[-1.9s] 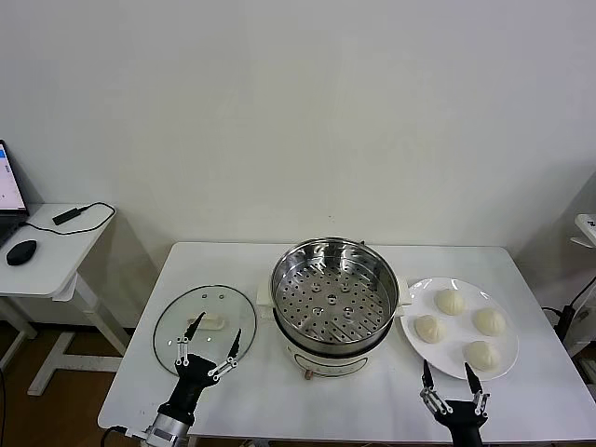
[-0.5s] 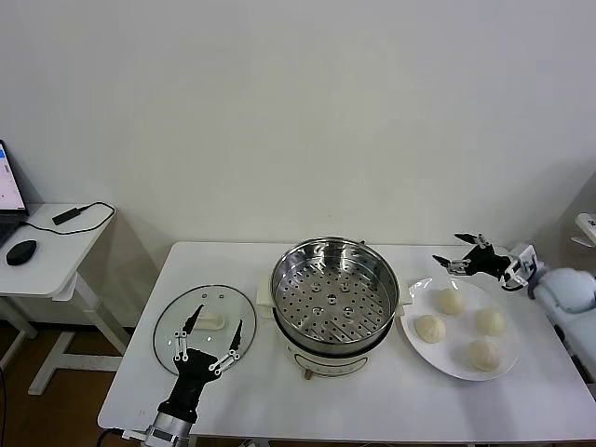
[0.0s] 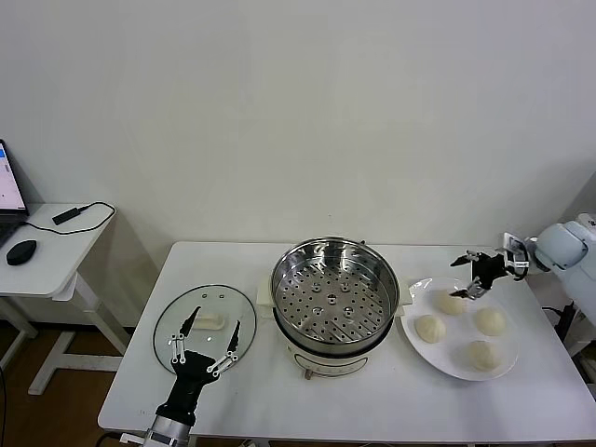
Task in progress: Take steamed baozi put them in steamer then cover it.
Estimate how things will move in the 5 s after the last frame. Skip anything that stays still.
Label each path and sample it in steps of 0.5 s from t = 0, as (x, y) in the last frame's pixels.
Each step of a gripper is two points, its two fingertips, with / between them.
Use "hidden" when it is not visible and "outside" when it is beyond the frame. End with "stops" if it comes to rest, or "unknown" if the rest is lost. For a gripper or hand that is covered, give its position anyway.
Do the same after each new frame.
white baozi: (451, 301) (451, 301) (451, 301) (451, 300) (412, 270) (374, 240) (349, 252) (333, 267) stops
robot's left gripper: (197, 308)/(238, 323) (195, 309)/(237, 323) (193, 309)/(235, 323) (193, 309)/(234, 323) (194, 304)/(236, 319) (193, 303)/(236, 317) (191, 302)/(234, 317) (190, 302)/(233, 316) (186, 300)/(231, 314) (193, 299)/(237, 314) (196, 298)/(239, 314)
robot's right gripper: (460, 272)/(461, 302) (461, 283)/(467, 312) (451, 285)/(458, 313) (453, 284)/(460, 308) (426, 239)/(440, 262) (357, 228)/(382, 242) (332, 256)/(358, 264) (324, 265)/(349, 270) (320, 259)/(353, 268) (383, 233)/(411, 259) (439, 274)/(458, 305)

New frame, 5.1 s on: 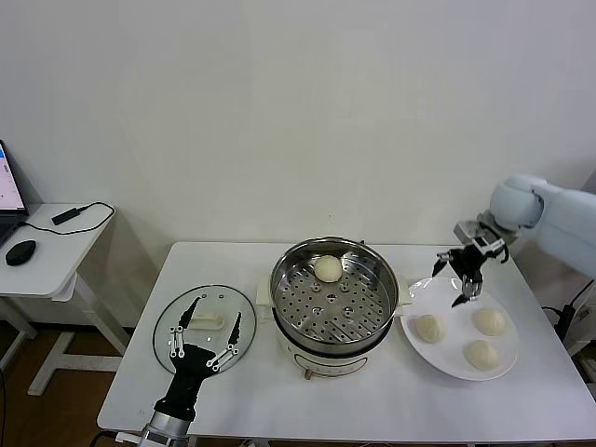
white baozi: (430, 328) (430, 328) (430, 328) (427, 315) (423, 293) (404, 263) (351, 270) (314, 288) (303, 296) stops
robot's right gripper: (442, 284)/(460, 315) (439, 305)/(451, 336) (430, 311)/(441, 341) (430, 315)/(439, 340) (430, 296)/(440, 320) (395, 248)/(410, 273) (343, 262)/(358, 286) (314, 276)/(327, 300) (302, 284)/(314, 307) (297, 282)/(312, 312) (333, 265)/(350, 297)

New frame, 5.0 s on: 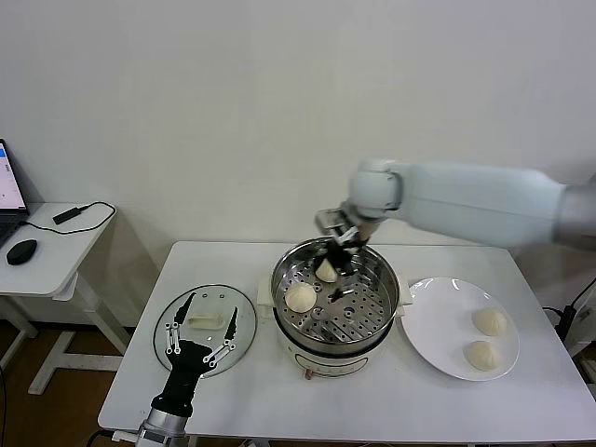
white baozi: (482, 355) (482, 355) (482, 355) (482, 355) (482, 355) (482, 355) (480, 351) (451, 298) (391, 271) (353, 301) (346, 319)
robot's right gripper: (333, 265)/(350, 297) (424, 266)/(443, 299) (470, 310)/(489, 344) (476, 326)/(493, 359) (478, 334)/(494, 366) (481, 341)/(495, 369) (477, 336)/(491, 362) (441, 280)/(461, 303) (374, 260)/(402, 276) (342, 300)/(374, 305) (336, 320)/(367, 318)

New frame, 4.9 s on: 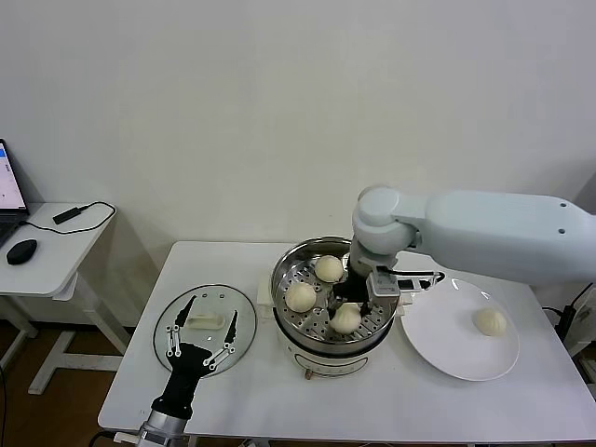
white baozi: (490, 321) (490, 321) (490, 321) (490, 321) (490, 321) (490, 321) (490, 321) (490, 320) (492, 311) (464, 300) (416, 290)
robot's right gripper: (336, 317)/(367, 316) (331, 326)/(368, 323) (337, 292)/(376, 294) (418, 242)/(447, 269) (482, 270)/(500, 301) (497, 299)/(511, 329) (497, 308)/(509, 339) (494, 306)/(503, 333) (496, 304)/(502, 324) (479, 265)/(487, 286) (402, 240)/(416, 262)

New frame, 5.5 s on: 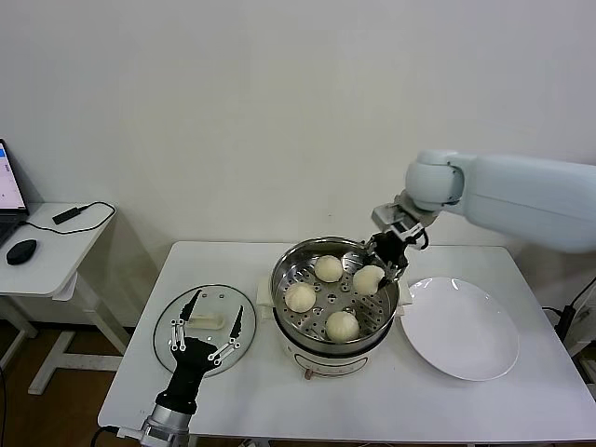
white baozi: (369, 280) (366, 288) (365, 294) stops
robot's left gripper: (198, 292)/(242, 308) (196, 291)/(240, 308) (196, 292)/(239, 308) (198, 289)/(242, 306) (194, 278)/(235, 294) (189, 281)/(222, 298) (195, 302)/(209, 321) (202, 306)/(208, 325) (202, 296)/(206, 314) (204, 295)/(207, 308) (201, 303)/(202, 306)
robot's right gripper: (371, 267)/(385, 288) (365, 275)/(380, 298) (361, 274)/(381, 303) (359, 253)/(374, 288) (386, 174)/(368, 210) (460, 185)/(420, 198) (528, 286)/(486, 281) (542, 303)/(498, 295) (546, 308)/(502, 299) (544, 307)/(500, 297) (540, 304)/(496, 296)

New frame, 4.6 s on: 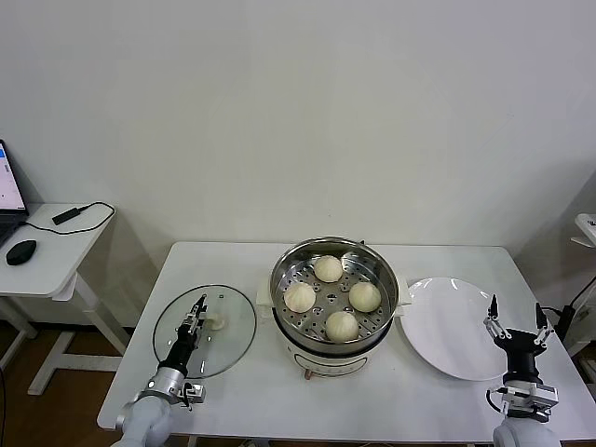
glass lid with cream handle: (205, 332) (203, 331) (182, 298) (226, 259) (307, 269) (333, 280) (337, 286) (335, 289) stops
robot's left gripper: (204, 296)/(207, 307) (199, 302)/(201, 305) (174, 272)/(177, 275) (201, 225)/(203, 228) (289, 229)/(290, 232) (329, 242)/(329, 246) (340, 249)/(339, 252) (336, 251)/(336, 254) stops
robot's right gripper: (543, 306)/(499, 297) (540, 304)/(495, 296) (538, 304)/(494, 295) (532, 303)/(488, 296) (530, 304)/(486, 296) (526, 305)/(483, 297) stops

